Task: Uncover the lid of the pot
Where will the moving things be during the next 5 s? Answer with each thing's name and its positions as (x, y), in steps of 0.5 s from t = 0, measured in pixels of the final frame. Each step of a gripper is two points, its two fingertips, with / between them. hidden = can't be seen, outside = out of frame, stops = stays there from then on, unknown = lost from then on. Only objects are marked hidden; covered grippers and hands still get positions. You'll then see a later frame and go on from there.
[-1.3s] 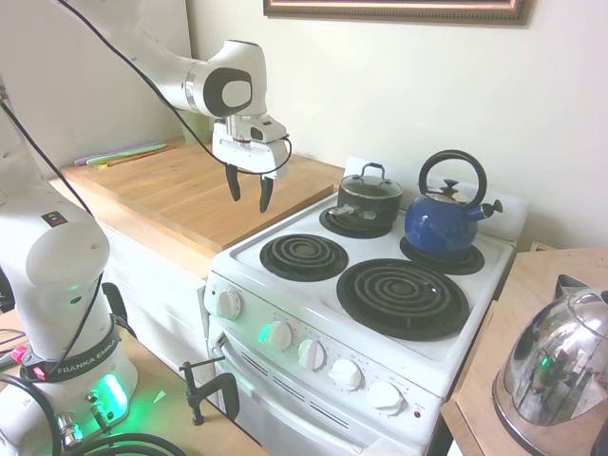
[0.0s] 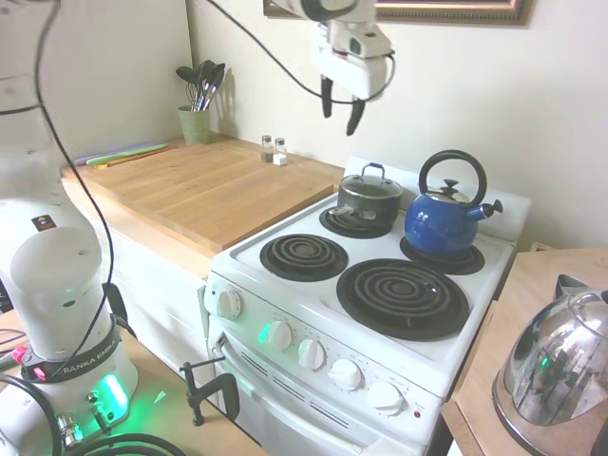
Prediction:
glass pot lid: (371, 184) (371, 184) (371, 184) (371, 184) (372, 184) (376, 177) (338, 155) (306, 161) (295, 177) (292, 181) (292, 181)
robot gripper: (327, 117)/(349, 135) (355, 142)/(372, 160) (361, 154)/(375, 169) (368, 159)/(377, 169) (372, 169)/(377, 174) (376, 162)/(379, 166) (335, 140)/(339, 143) (303, 147)/(307, 150) (293, 164)/(298, 167) (290, 169)/(295, 172) (290, 169)/(295, 172)

